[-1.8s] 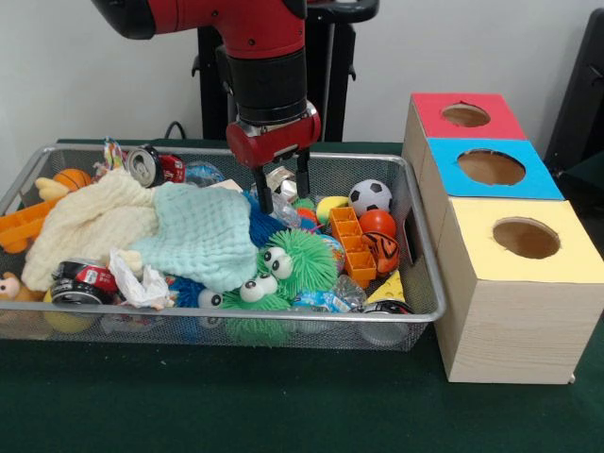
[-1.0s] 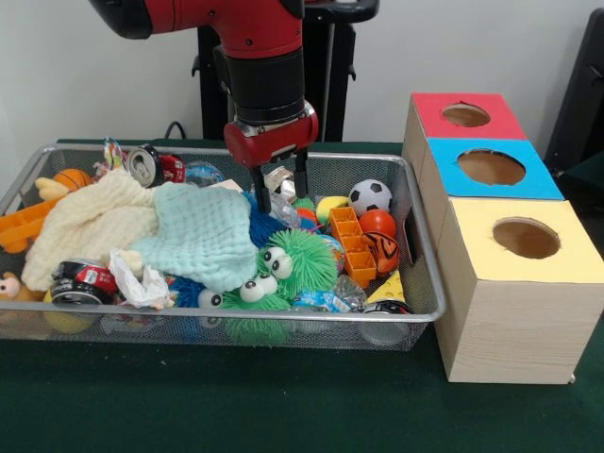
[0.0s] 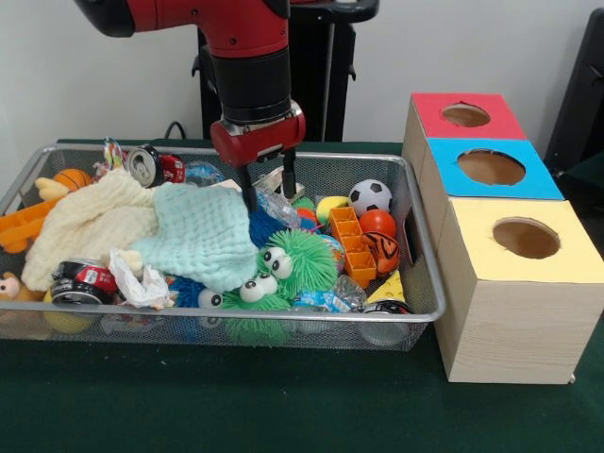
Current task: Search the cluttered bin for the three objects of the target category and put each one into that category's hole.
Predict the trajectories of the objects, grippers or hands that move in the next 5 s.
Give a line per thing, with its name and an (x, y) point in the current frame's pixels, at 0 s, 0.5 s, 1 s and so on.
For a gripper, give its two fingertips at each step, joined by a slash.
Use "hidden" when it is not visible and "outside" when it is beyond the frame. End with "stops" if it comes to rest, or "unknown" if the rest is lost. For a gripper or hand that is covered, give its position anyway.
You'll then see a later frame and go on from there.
gripper: (284, 199)/(258, 211) (294, 204)/(269, 216) (307, 211)/(284, 223) (303, 211)/(280, 223) (300, 211)/(276, 223) (293, 210)/(270, 222) (291, 210)/(267, 222) (296, 210)/(273, 222) (301, 211)/(278, 223) (306, 212)/(284, 224) (304, 213)/(286, 224)

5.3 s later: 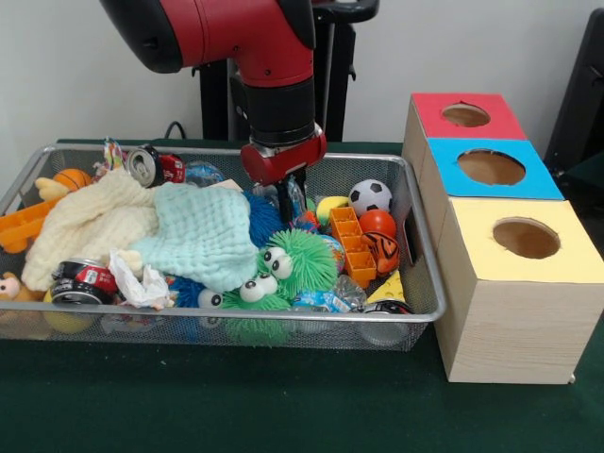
crushed clear plastic bottle with blue label: (284, 201) (284, 201) (281, 186) (283, 160) (303, 139) (331, 119) (357, 104) (378, 103) (414, 101) (463, 101) (487, 108)
gripper: (295, 218)/(294, 219) (295, 218)/(294, 219) (293, 204)/(291, 205) (292, 180)/(290, 181) (313, 160)/(311, 161) (342, 139)/(340, 140) (372, 128)/(370, 128) (386, 127)/(385, 127) (417, 123)/(415, 124) (478, 121)/(477, 122) (502, 127)/(500, 128)

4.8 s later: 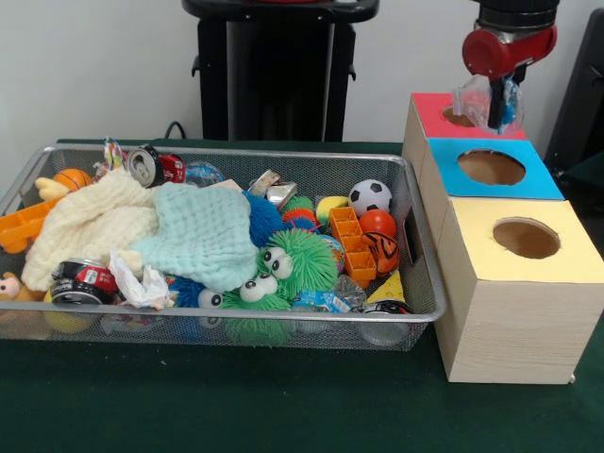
crushed clear plastic bottle with blue label: (490, 104) (479, 114) (468, 119) (467, 120) (463, 122) (459, 124) (463, 128) (478, 136) (487, 141) (492, 147) (494, 159)
gripper: (501, 124)/(499, 125) (482, 135)/(481, 136) (478, 140)/(476, 141) (477, 140)/(475, 141) (471, 142)/(470, 143) (467, 146)/(466, 146) (467, 148)/(466, 148) (487, 156)/(485, 156) (497, 163)/(495, 163) (503, 162)/(488, 166) (506, 162)/(481, 169)

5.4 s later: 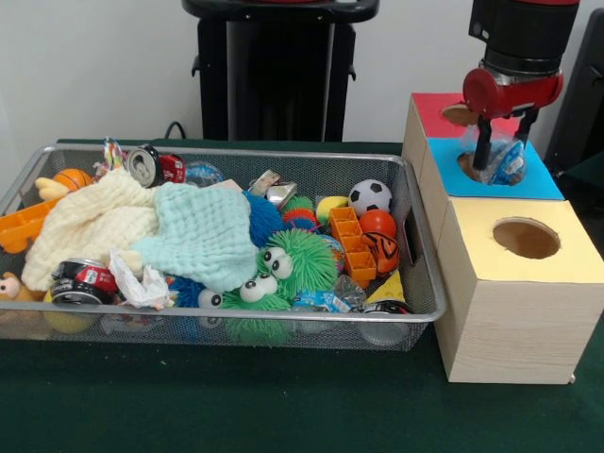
gripper: (507, 161)/(483, 168) (513, 146)/(485, 152) (517, 130)/(486, 135) (520, 118)/(489, 123) (519, 118)/(491, 123) (505, 121)/(505, 121) (504, 122)/(504, 122) (497, 134)/(497, 134) (492, 145)/(492, 145) (495, 152)/(495, 152) (499, 145)/(499, 145)

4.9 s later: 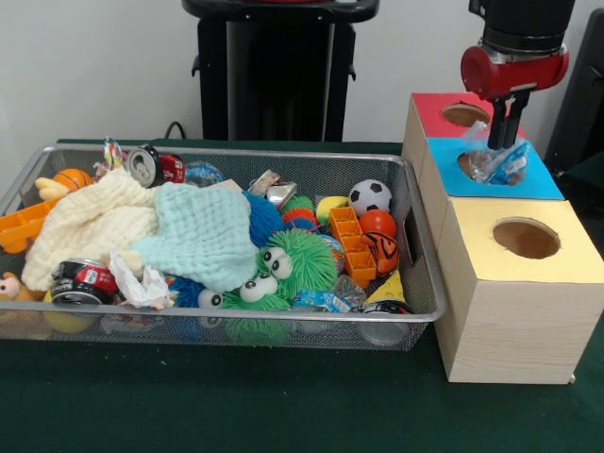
gripper: (498, 147)/(498, 147) (507, 132)/(507, 132) (509, 130)/(509, 130) (509, 130)/(509, 130) (516, 132)/(516, 132) (516, 142)/(516, 142) (517, 154)/(517, 154) (511, 154)/(511, 154) (488, 145)/(488, 145) (426, 142)/(426, 142) (384, 156)/(384, 156)

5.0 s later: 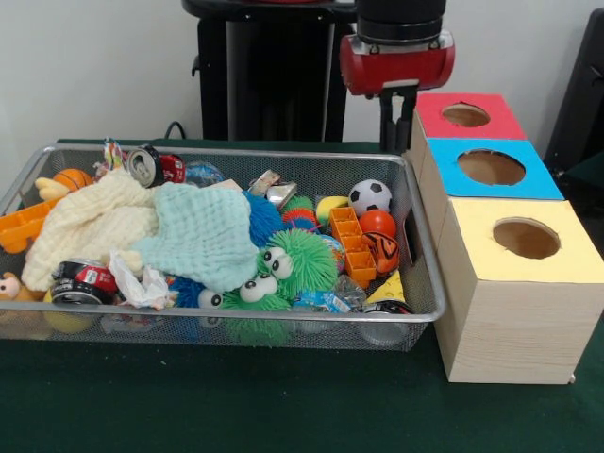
gripper: (384, 156)/(384, 156) (364, 187)/(364, 187) (356, 224)/(356, 224) (340, 239)/(340, 239) (331, 240)/(331, 240) (333, 244)/(333, 244) (336, 245)/(336, 245) (327, 244)/(327, 244) (314, 254)/(314, 254) (304, 279)/(304, 279) (316, 281)/(316, 281)

